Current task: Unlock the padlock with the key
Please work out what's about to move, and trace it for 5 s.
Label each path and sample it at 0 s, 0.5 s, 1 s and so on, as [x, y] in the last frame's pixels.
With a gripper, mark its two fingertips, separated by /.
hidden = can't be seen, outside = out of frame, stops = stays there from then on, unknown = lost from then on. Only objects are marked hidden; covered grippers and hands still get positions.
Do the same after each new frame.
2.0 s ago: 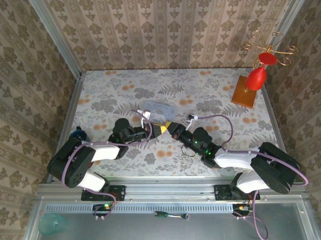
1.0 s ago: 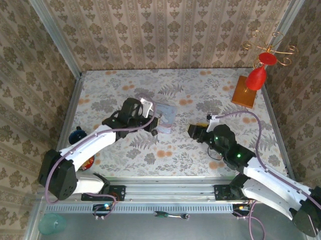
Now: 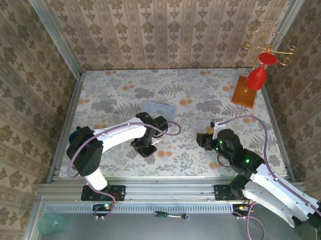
small silver key: [159, 142] [162, 144] hidden hidden hidden hidden hidden hidden hidden [169, 140] [169, 140]
robot's left gripper: [143, 155]/[143, 155] [146, 158]/[146, 158] [159, 145]/[159, 145] [164, 149]/[164, 149] [163, 149]/[163, 149] [164, 150]/[164, 151] [165, 147]/[165, 147] [163, 143]/[163, 144] [166, 141]/[166, 141] stops
robot's right gripper: [198, 133]/[207, 132] [198, 134]/[206, 133] [177, 150]/[186, 142] [169, 150]/[177, 141] [169, 150]/[176, 142] [169, 147]/[175, 141] [171, 144]/[177, 138] [176, 137]/[181, 133] [173, 140]/[175, 137] [172, 142]/[174, 139] [172, 141]/[172, 140]

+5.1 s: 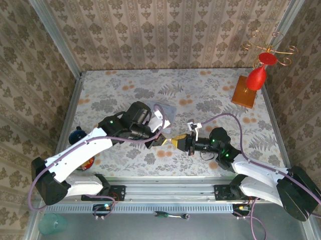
light blue tin box: [160, 116] [160, 116] [160, 116] [160, 116] [160, 115] [160, 115] [160, 117] [159, 120] [157, 123] stops
small metal padlock: hidden hidden [154, 132] [155, 133] [155, 133] [156, 134] hidden hidden [156, 140] [158, 143] [159, 142]
small silver key: [169, 140] [170, 137] hidden hidden hidden hidden hidden hidden [160, 145] [162, 145] [164, 144]
robot's left gripper: [166, 140]/[166, 141] [163, 132]/[167, 137] [145, 128]/[155, 129] [146, 132]/[155, 132] [149, 130]/[158, 130] [152, 128]/[157, 128] [154, 129]/[158, 129] [154, 136]/[158, 135] [154, 139]/[158, 136] [157, 140]/[159, 137] [158, 141]/[160, 138]
robot's right gripper: [172, 141]/[172, 141] [174, 139]/[174, 138] [183, 136]/[183, 136] [184, 136]/[184, 136] [184, 136]/[184, 136] [185, 137]/[185, 137] [182, 140]/[182, 140] [167, 146]/[168, 146] [165, 148]/[165, 148] [166, 148]/[166, 148] [167, 147]/[167, 146]

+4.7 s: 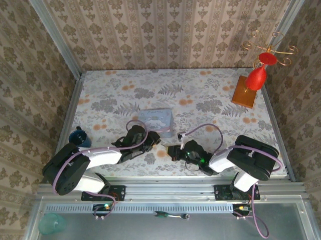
robot's left gripper: [157, 140]/[160, 137] [159, 141]/[161, 137] [159, 140]/[160, 137] [158, 140]/[160, 136] [159, 140]/[160, 136] [159, 140]/[161, 136] [159, 139]/[161, 135] [160, 139]/[161, 135] [161, 140]/[163, 137] stops

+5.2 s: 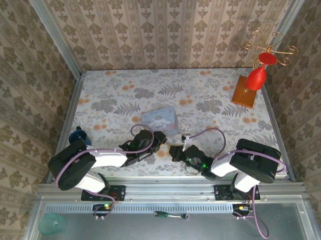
light blue tin box: [160, 122] [160, 123] [160, 124] [158, 123] [156, 123] [154, 123] [153, 125] stops
small metal padlock: [165, 141] [165, 142] [165, 143] [162, 140] [159, 138] [157, 137] [155, 140] [156, 142] stops
robot's left gripper: [163, 139]/[165, 136] [163, 141]/[165, 137] [163, 140]/[165, 137] [162, 140]/[164, 136] [161, 138]/[163, 134] [155, 136]/[157, 132] [153, 138]/[156, 135] stops
robot's right gripper: [170, 146]/[170, 146] [168, 145]/[168, 145] [168, 145]/[168, 145] [167, 144]/[167, 144] [167, 141]/[171, 140] [166, 149]/[171, 145] [161, 149]/[166, 143] [158, 146]/[163, 140] [159, 145]/[161, 142] [159, 144]/[161, 142] [159, 147]/[161, 145]

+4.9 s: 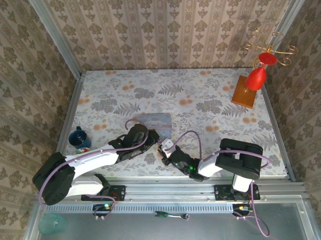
small metal padlock: [158, 142] [158, 142] [158, 140] [157, 133] [158, 124] [160, 123] [160, 126] [160, 130] [160, 133] stops
robot's left gripper: [155, 139]/[158, 136] [155, 138]/[158, 135] [155, 138]/[158, 135] [156, 136]/[159, 133] [160, 131]/[162, 129] [162, 128]/[162, 128] [161, 132]/[162, 131] [158, 137]/[159, 136] stops
robot's right gripper: [160, 146]/[160, 145] [159, 144]/[161, 143] [160, 143]/[160, 143] [161, 140]/[161, 140] [164, 134]/[165, 135] [166, 132]/[166, 132] [166, 135]/[168, 137] [164, 148]/[168, 144] [162, 146]/[165, 143] [163, 144]/[163, 143] [164, 143]/[165, 142]

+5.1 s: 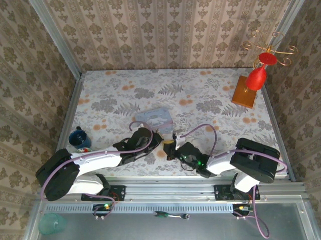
light blue tin box: [155, 122] [153, 126] [152, 126] [152, 126] [152, 126] [152, 126] [156, 126] [163, 123] [167, 121] stops
small metal padlock: [159, 133] hidden hidden [156, 144] [155, 144] [155, 144] [162, 143] [171, 138] [176, 132] stops
robot's left gripper: [161, 138]/[161, 137] [157, 144]/[157, 143] [155, 146]/[158, 145] [136, 136]/[146, 134] [131, 132]/[141, 129] [134, 131]/[144, 128] [137, 131]/[147, 128] [148, 130]/[157, 128] [153, 130]/[162, 128] stops
robot's right gripper: [164, 142]/[165, 142] [169, 141]/[176, 138] [172, 143]/[179, 141] [165, 146]/[171, 145] [157, 143]/[164, 142] [155, 144]/[159, 143] [162, 142]/[162, 142] [172, 135]/[172, 135] [178, 129]/[179, 129] [181, 125]/[181, 126] [185, 130]/[185, 130]

